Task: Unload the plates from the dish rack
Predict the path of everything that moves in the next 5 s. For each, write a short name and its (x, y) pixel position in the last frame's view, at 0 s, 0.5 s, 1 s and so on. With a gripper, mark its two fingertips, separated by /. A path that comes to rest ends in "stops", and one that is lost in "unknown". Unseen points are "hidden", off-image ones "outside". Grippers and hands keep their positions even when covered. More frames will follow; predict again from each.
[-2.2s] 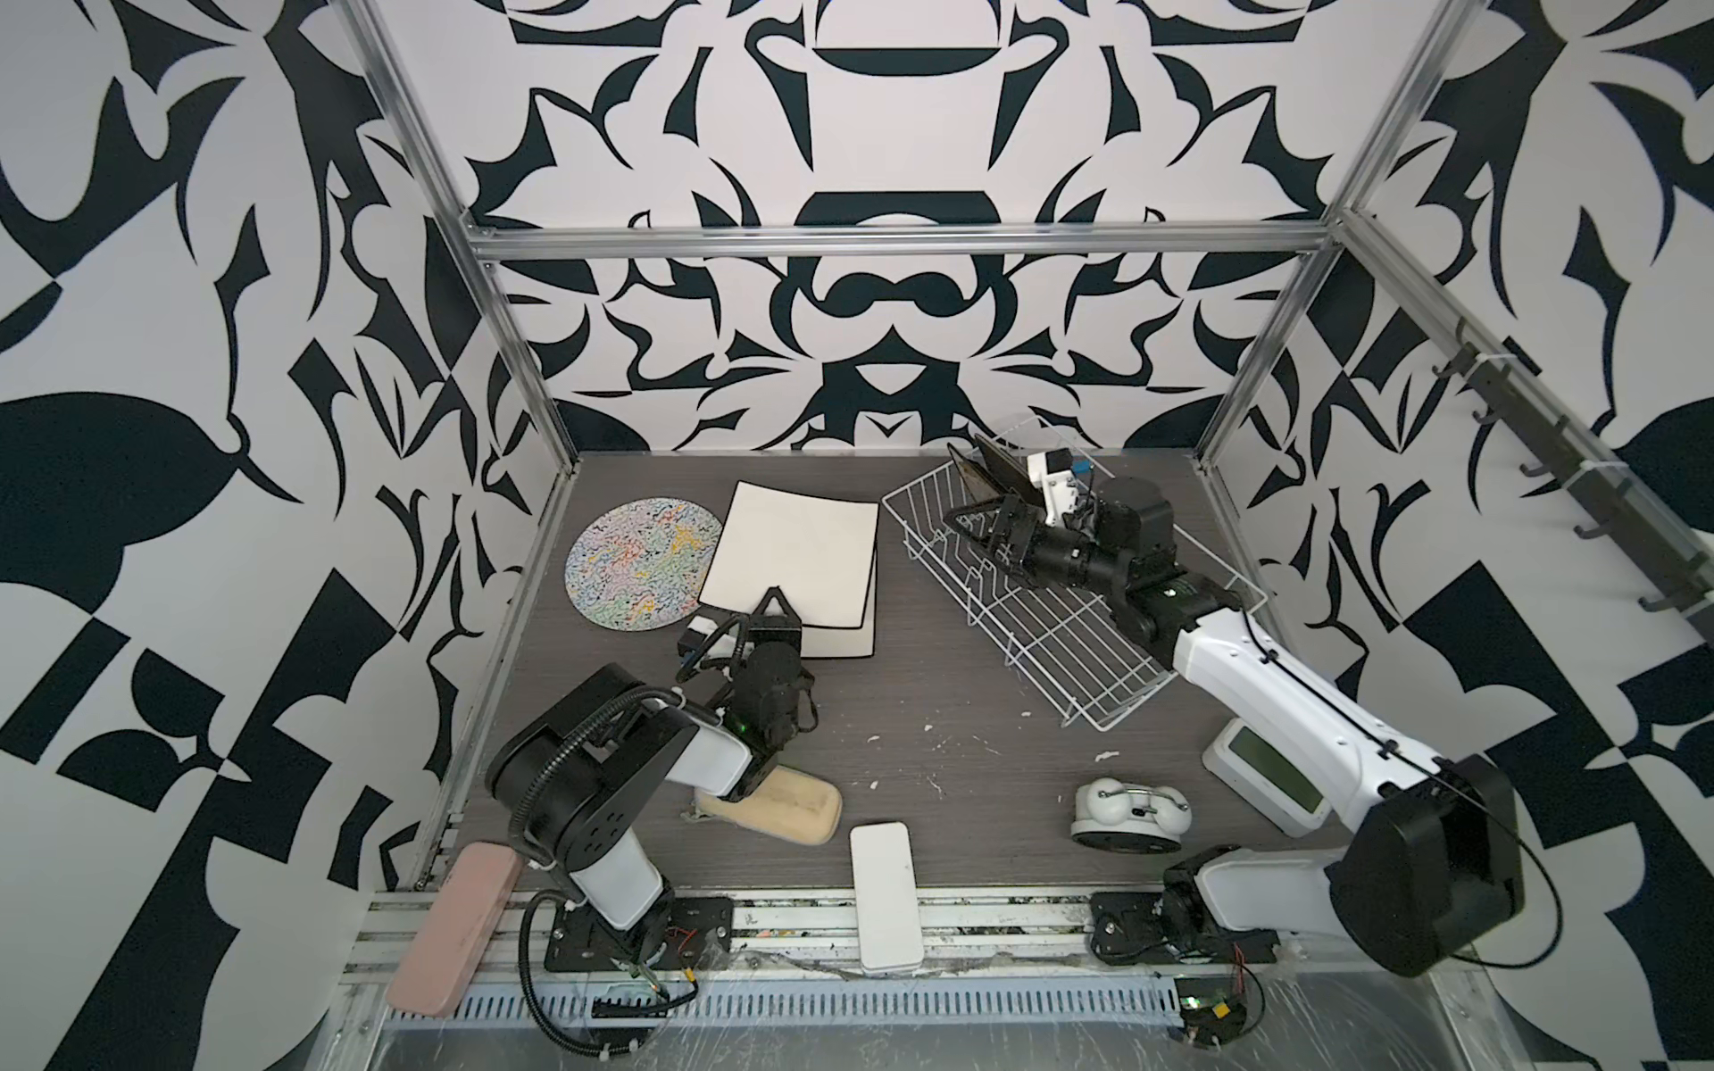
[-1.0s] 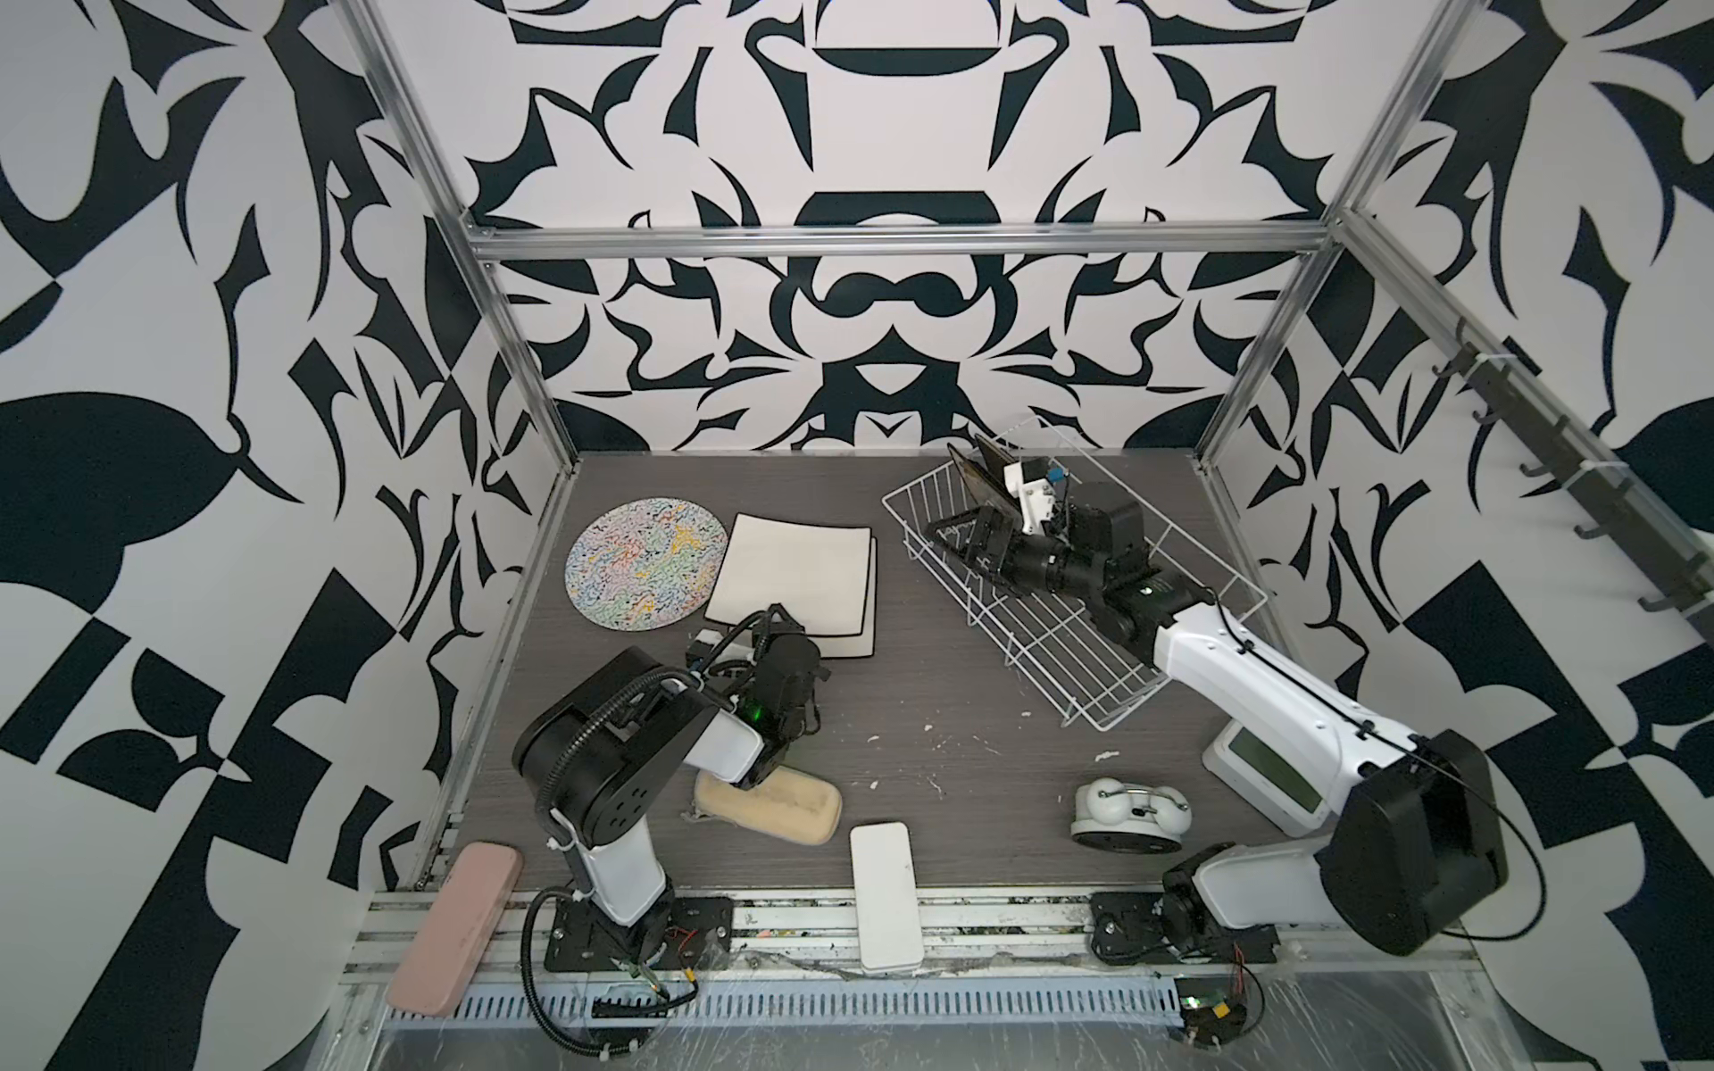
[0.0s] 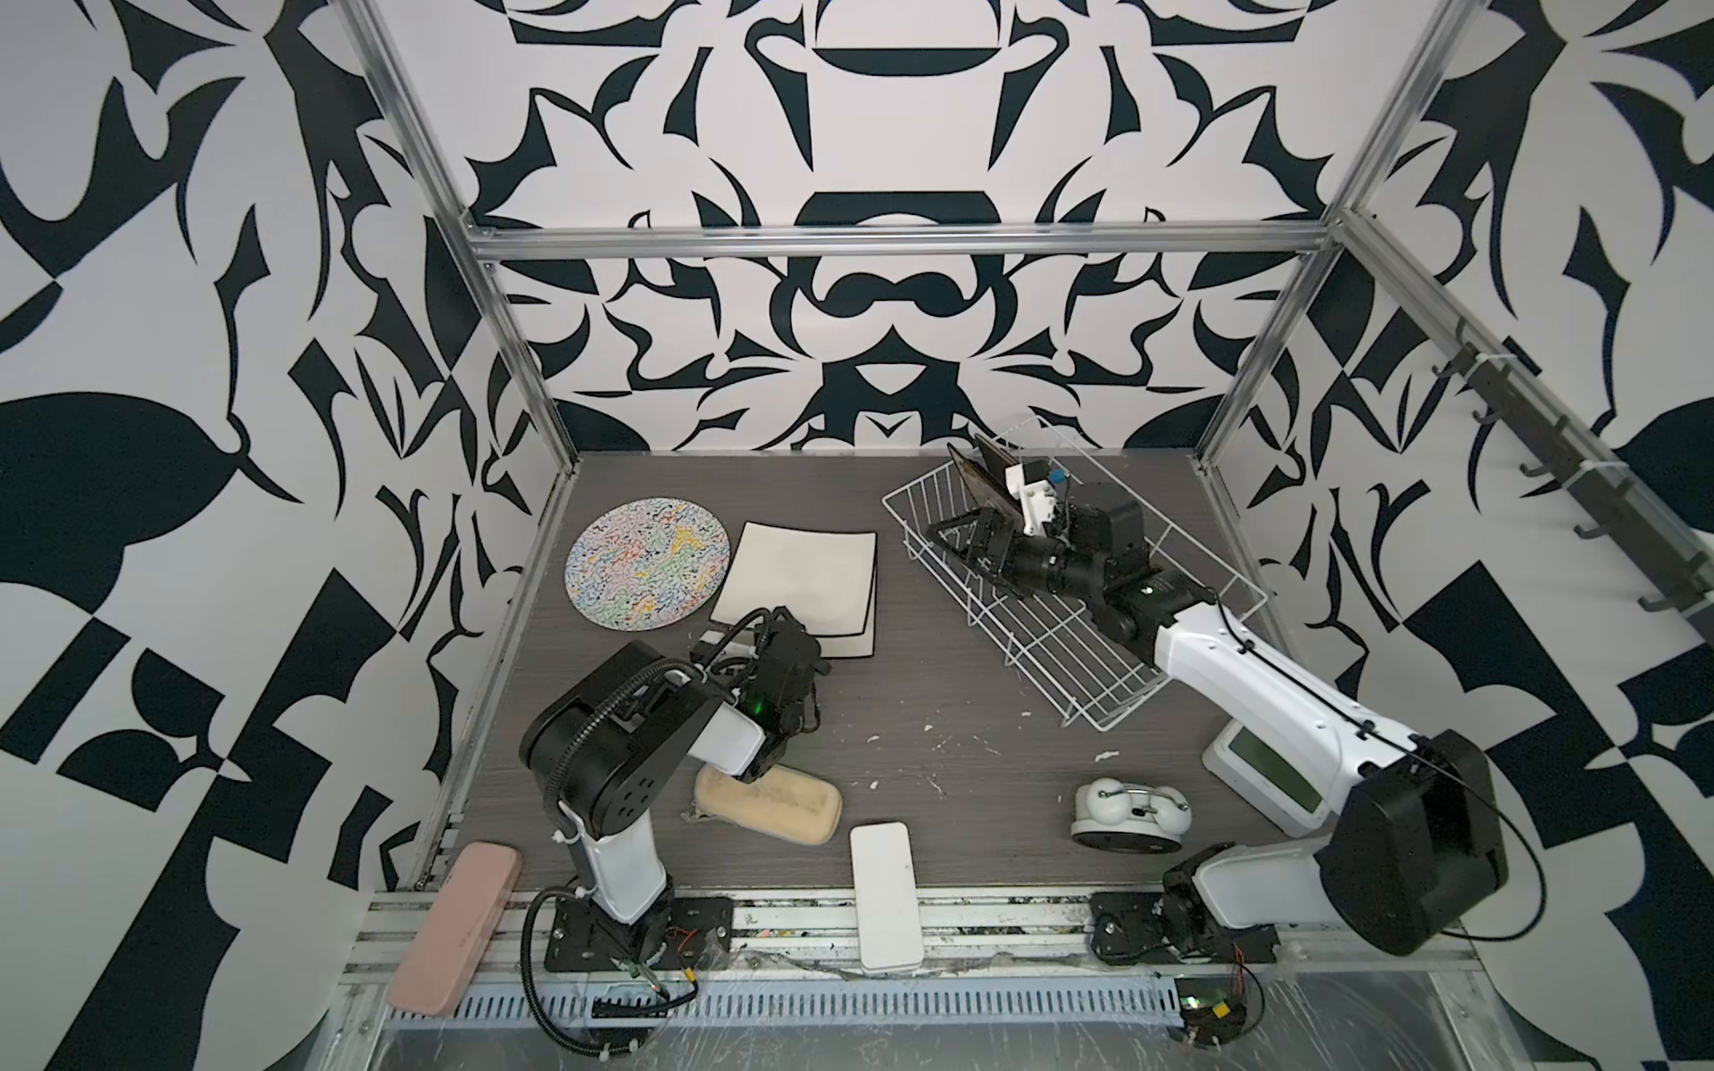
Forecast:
robot's left gripper: (781, 615)/(781, 608) (781, 617)/(781, 610) (781, 618)/(781, 611) (781, 619)/(781, 611) (782, 617)/(782, 608) (782, 615)/(781, 597) (781, 634)/(776, 596) (782, 642)/(775, 593) stops

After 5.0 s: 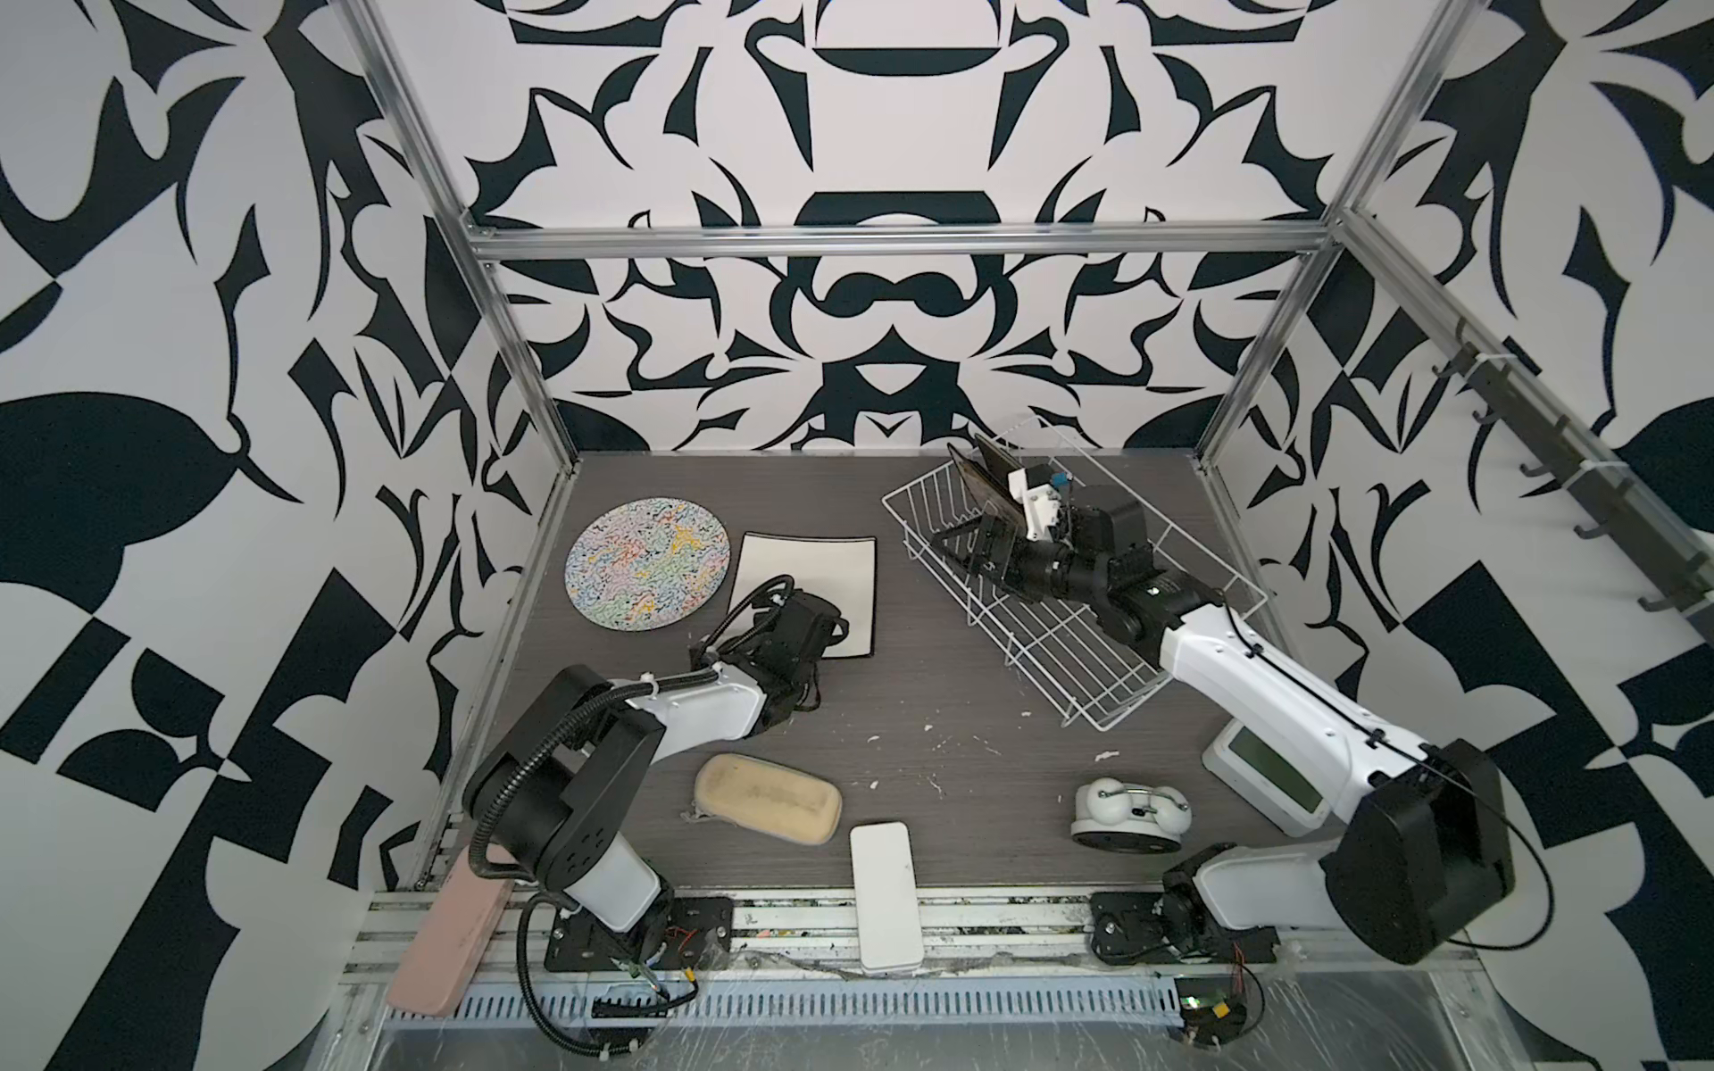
robot's left gripper: (785, 655)/(779, 593) (790, 662)/(787, 598) (780, 668)/(778, 603) (773, 662)/(770, 597) (771, 661)/(769, 596) (764, 664)/(766, 597) (791, 616)/(822, 563) (843, 587)/(881, 550) (843, 586)/(882, 550) (841, 576)/(876, 539) (837, 579)/(871, 542)
robot's right gripper: (932, 541)/(971, 562) (932, 538)/(971, 558) (934, 540)/(973, 559) (937, 541)/(977, 560) (943, 542)/(985, 559) (964, 540)/(1015, 547) (1012, 546)/(1081, 533) (1026, 551)/(1078, 532) (1019, 534)/(1053, 517) (1022, 519)/(1046, 503) (1011, 508)/(1027, 495)

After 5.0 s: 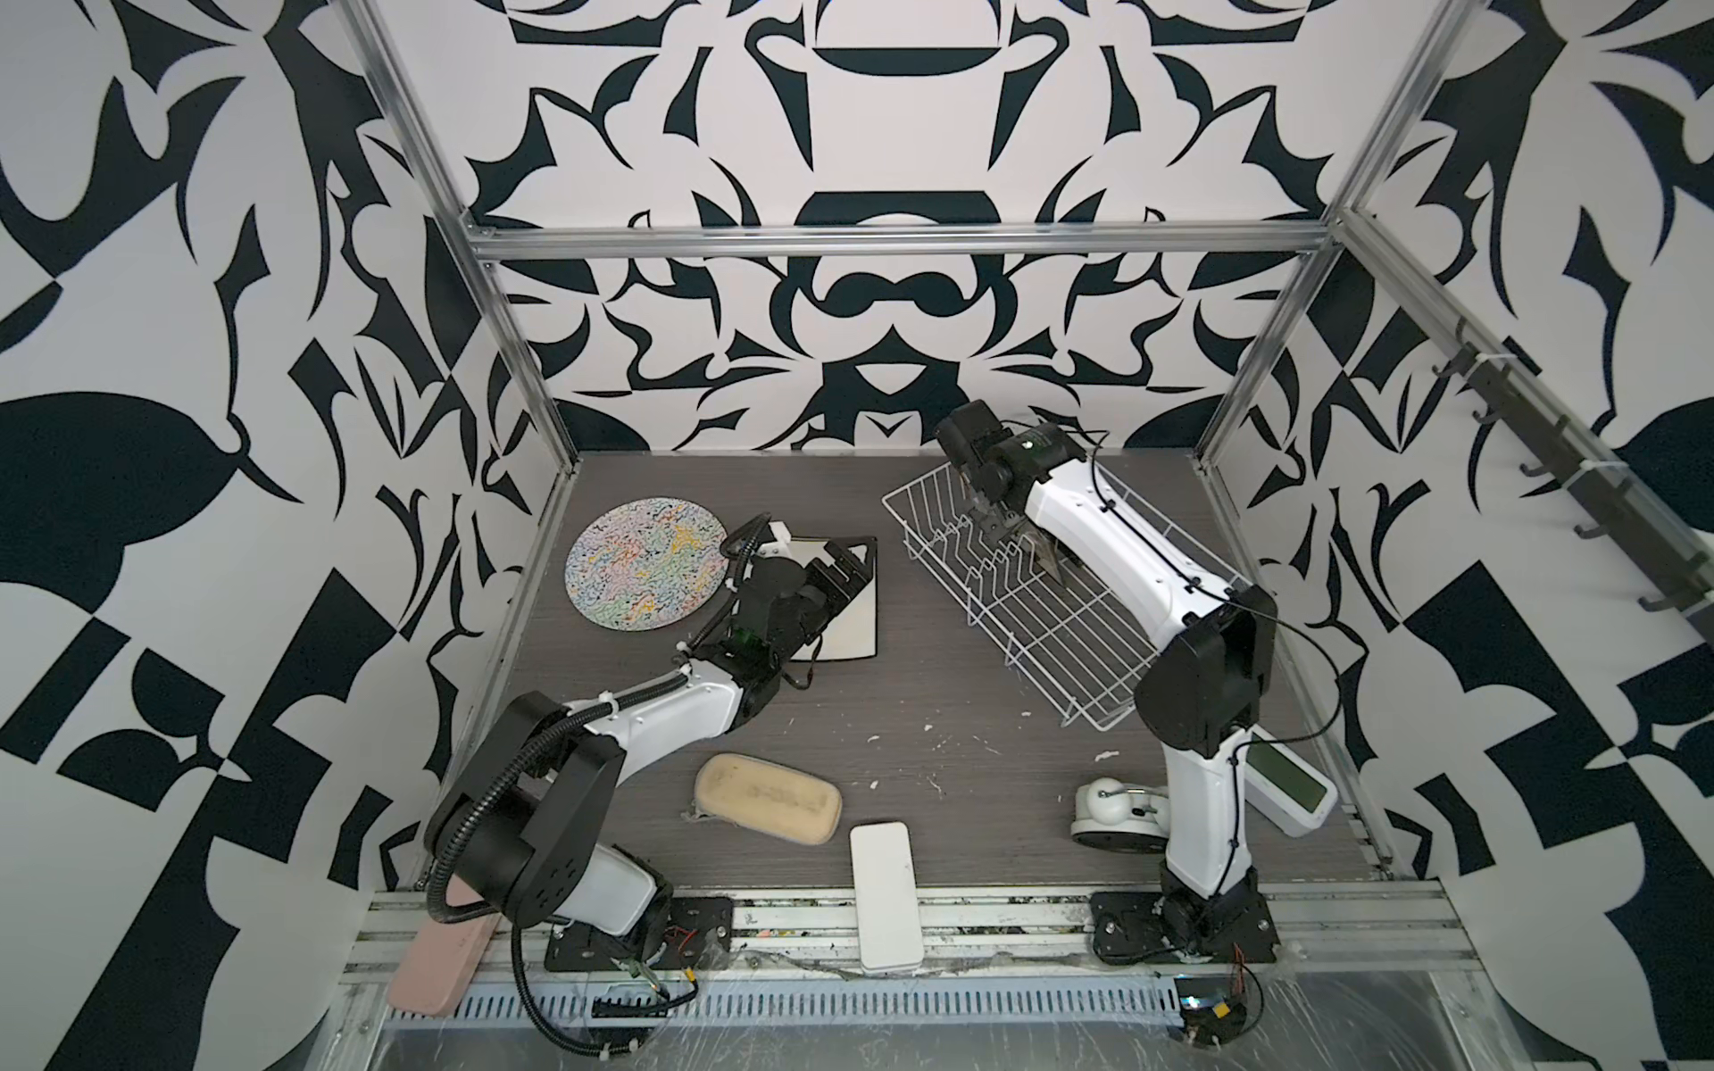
floral square plate: (1010, 514) (1010, 514) (1010, 514) (1010, 514) (1010, 514) (1007, 514) (1003, 506) (996, 495) (986, 490) (972, 493) (964, 503)

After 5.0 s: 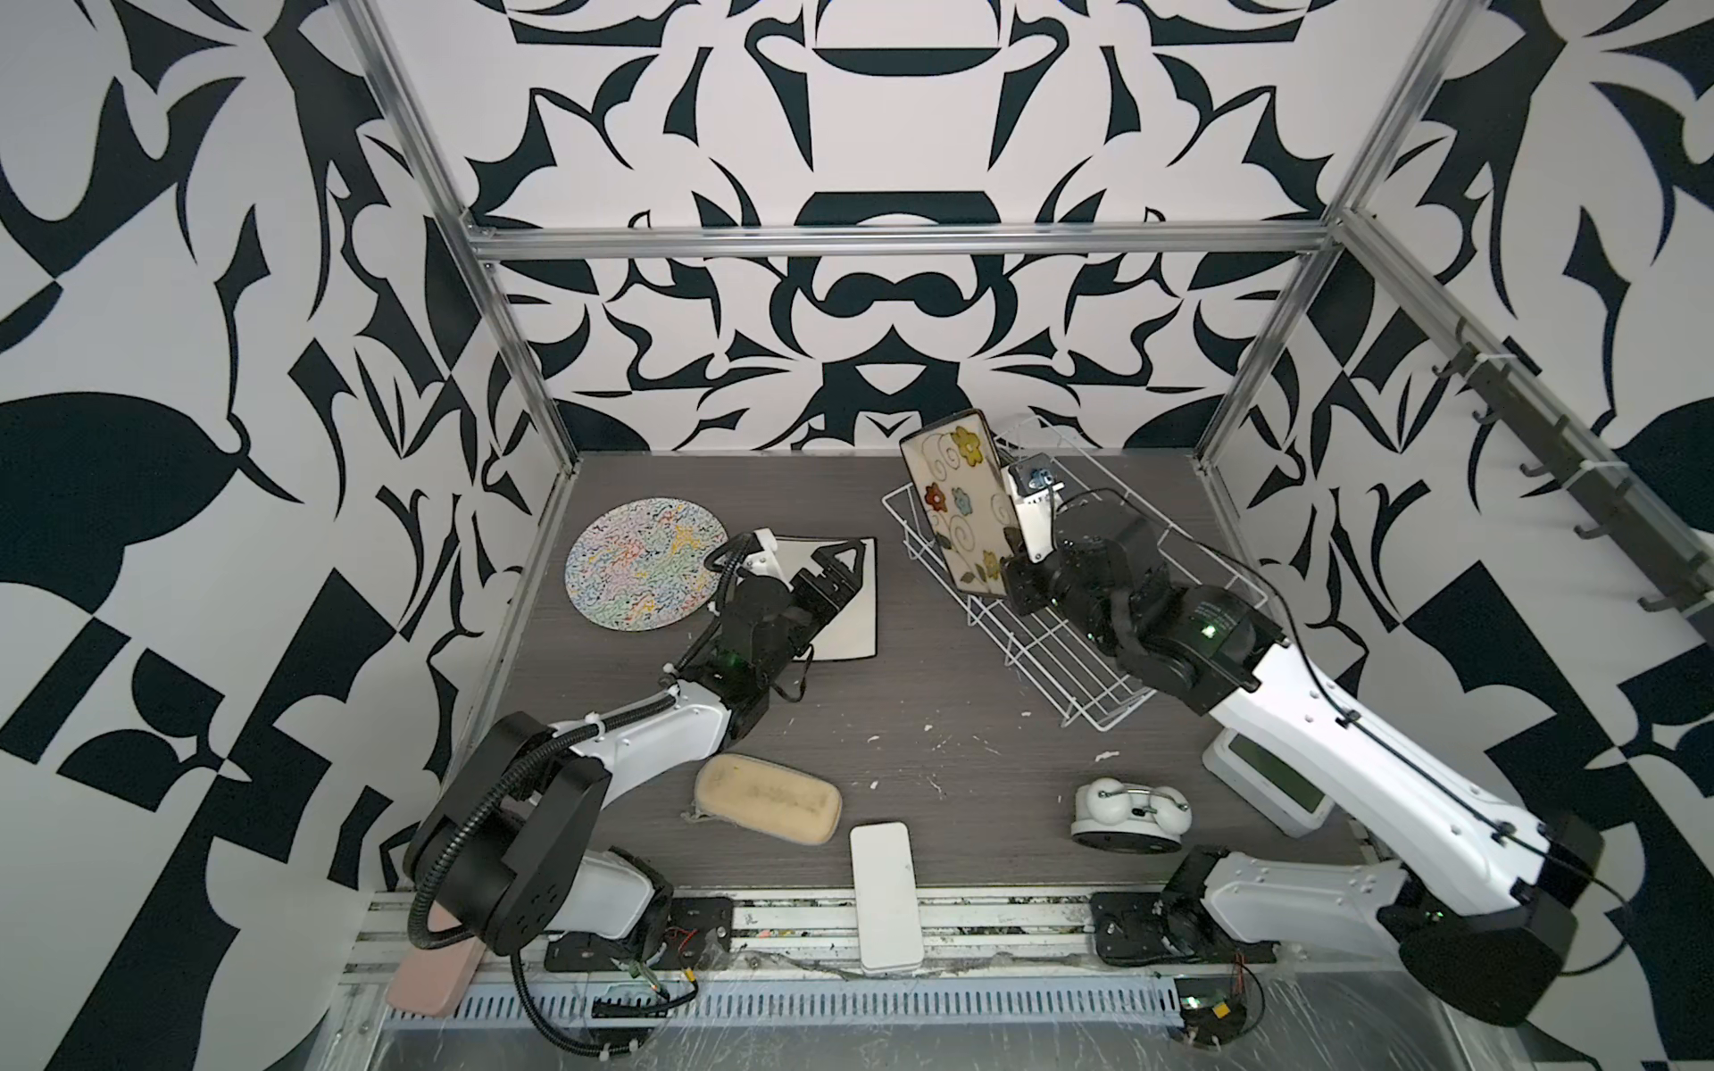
floral square plate: (964, 503) (945, 506) (925, 508) (902, 504) (883, 500) (881, 499) (879, 498) (873, 504) (870, 506) (867, 511) (862, 519)
robot's right gripper: (1006, 531)/(1016, 526) (973, 562)/(982, 561) (961, 536)/(968, 536) (943, 532)/(947, 533) (914, 542)/(919, 544) (912, 538)/(916, 540) (909, 538)/(912, 541) (904, 543)/(907, 545) stops

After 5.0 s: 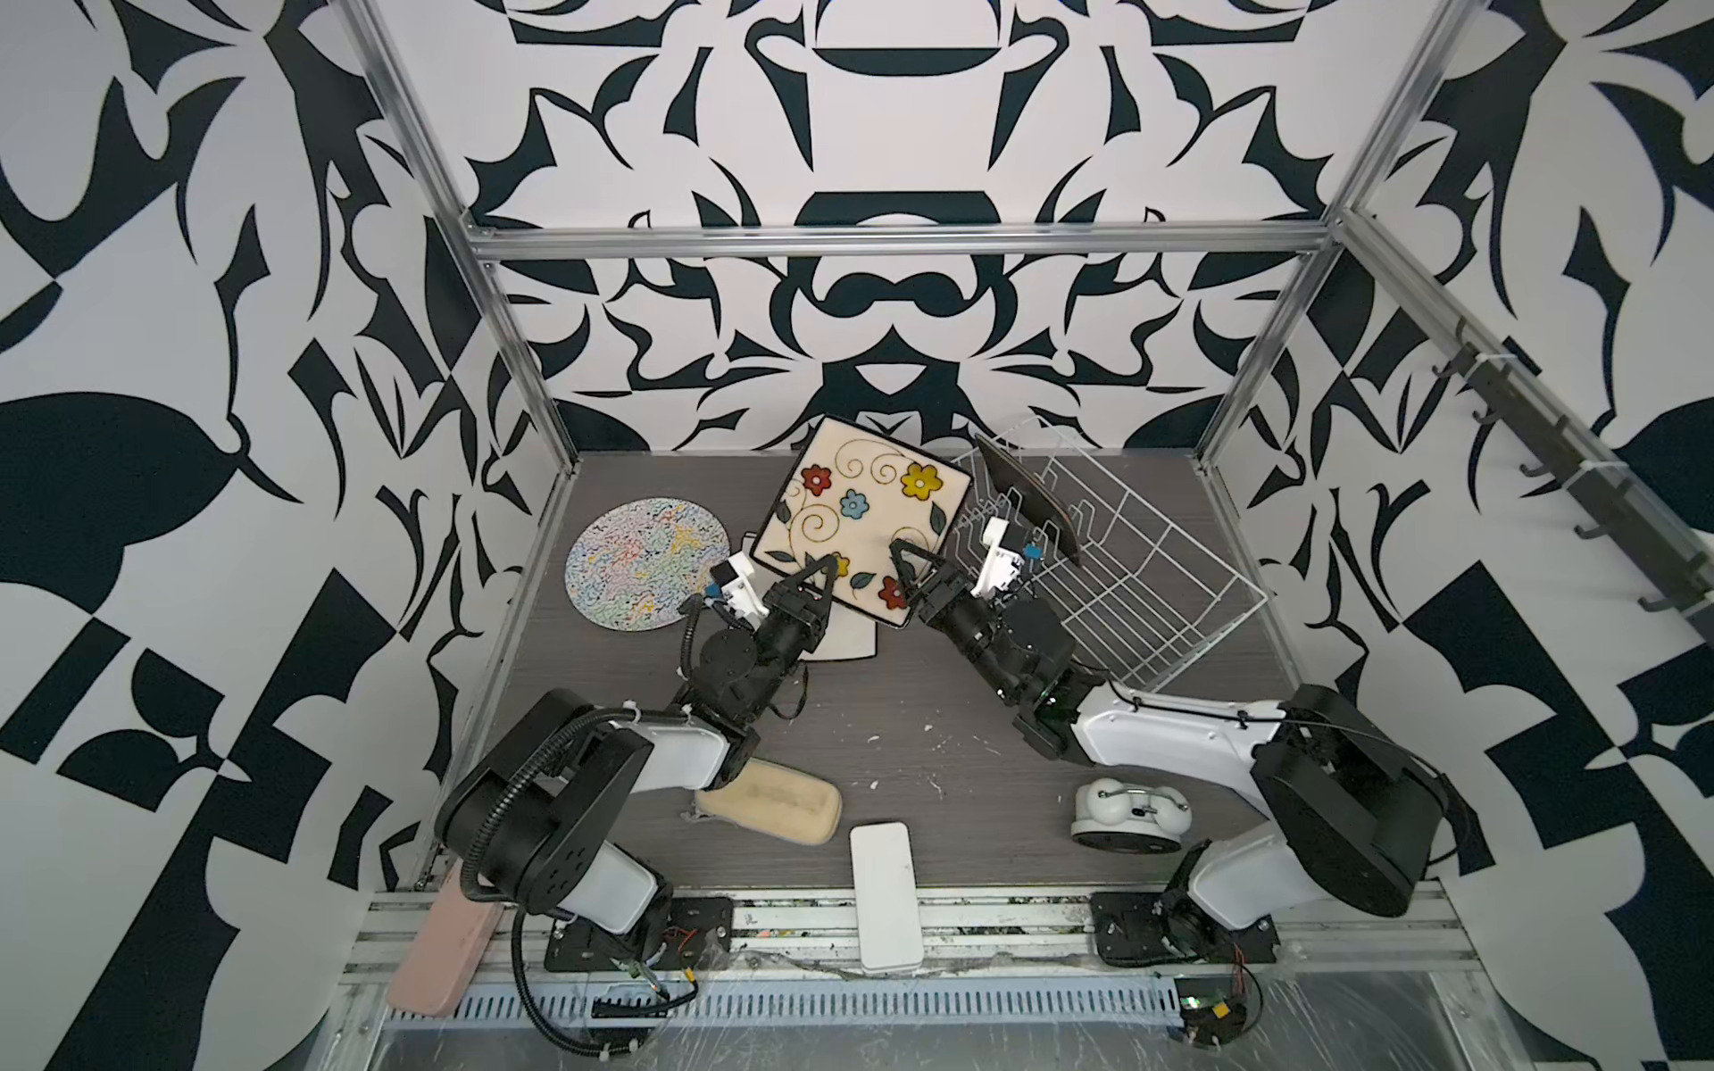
floral square plate: (862, 519) (833, 537) (800, 576) (794, 577) (786, 577) (781, 574) (790, 581) (793, 582) stops
robot's left gripper: (831, 562)/(831, 558) (808, 573)/(808, 569) (778, 615)/(779, 609) (770, 619)/(771, 614) (765, 616)/(766, 611) (769, 621)/(769, 615) (776, 623)/(776, 617) (785, 622)/(785, 616) stops
robot's right gripper: (895, 541)/(913, 553) (901, 530)/(925, 548) (924, 510)/(943, 528) (918, 519)/(942, 538) (894, 535)/(945, 544) (885, 567)/(947, 563) (889, 578)/(953, 569) stops

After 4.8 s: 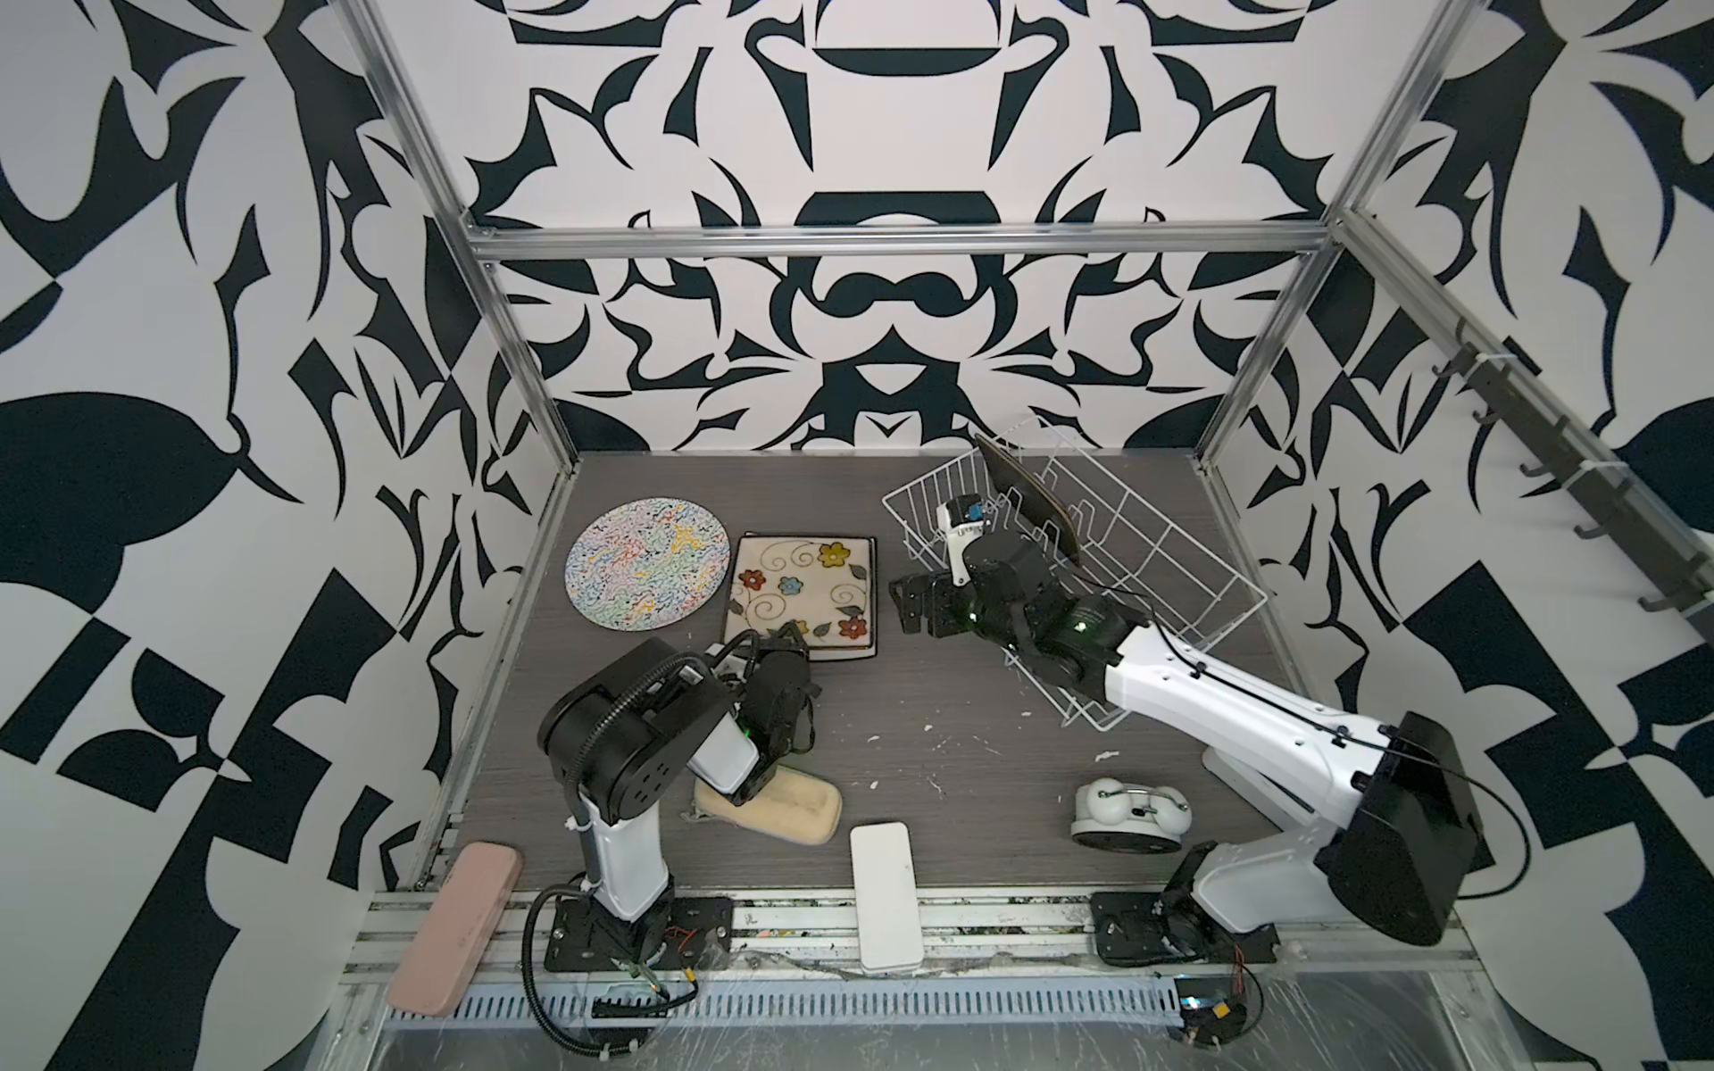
robot's left gripper: (793, 630)/(792, 624) (794, 631)/(794, 623) (799, 624)/(795, 603) (800, 629)/(794, 598) (797, 639)/(791, 597) (787, 652)/(782, 599) (794, 652)/(793, 593) (795, 646)/(794, 584) (797, 651)/(797, 587) stops

